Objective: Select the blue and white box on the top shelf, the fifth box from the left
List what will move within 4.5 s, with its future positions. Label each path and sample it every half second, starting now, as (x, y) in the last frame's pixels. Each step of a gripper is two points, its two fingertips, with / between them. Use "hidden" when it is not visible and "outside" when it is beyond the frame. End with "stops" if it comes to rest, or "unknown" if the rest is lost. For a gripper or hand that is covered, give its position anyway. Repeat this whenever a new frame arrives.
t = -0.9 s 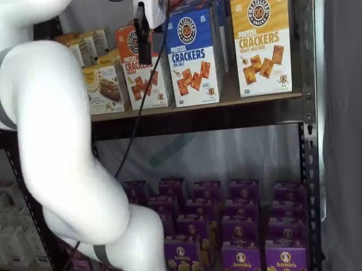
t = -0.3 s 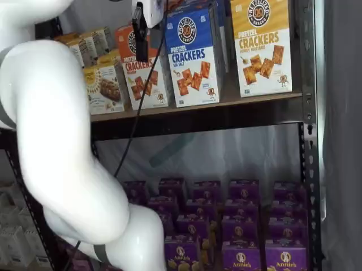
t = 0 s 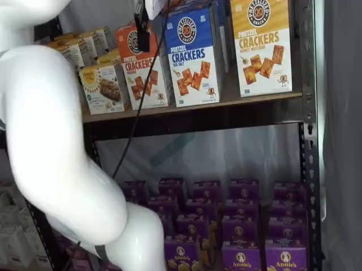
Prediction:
blue and white pretzel cracker box: (194, 55) (194, 55) (194, 55) (194, 55) (194, 56) (193, 57) (192, 57) (192, 58) (191, 59) (187, 58)
black two-finger gripper: (143, 51)/(147, 46) (147, 28)/(151, 26) (160, 25)/(163, 24) (169, 29)/(173, 27) (175, 34)/(179, 29) (177, 38)/(181, 31) (178, 40)/(182, 33) (179, 41)/(182, 35) (178, 42)/(182, 36) (175, 40)/(178, 35)

